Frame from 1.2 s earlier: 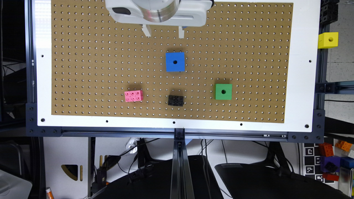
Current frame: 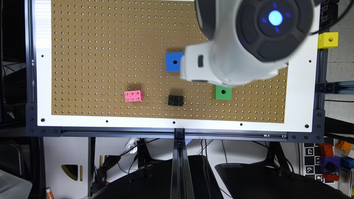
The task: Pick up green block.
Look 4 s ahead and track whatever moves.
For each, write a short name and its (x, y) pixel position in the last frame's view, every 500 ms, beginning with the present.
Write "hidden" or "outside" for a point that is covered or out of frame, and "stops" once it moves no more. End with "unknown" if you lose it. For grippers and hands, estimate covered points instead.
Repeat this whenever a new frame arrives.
gripper: (216, 78) (234, 88) (234, 91) (229, 93) (226, 93) (223, 93) stops

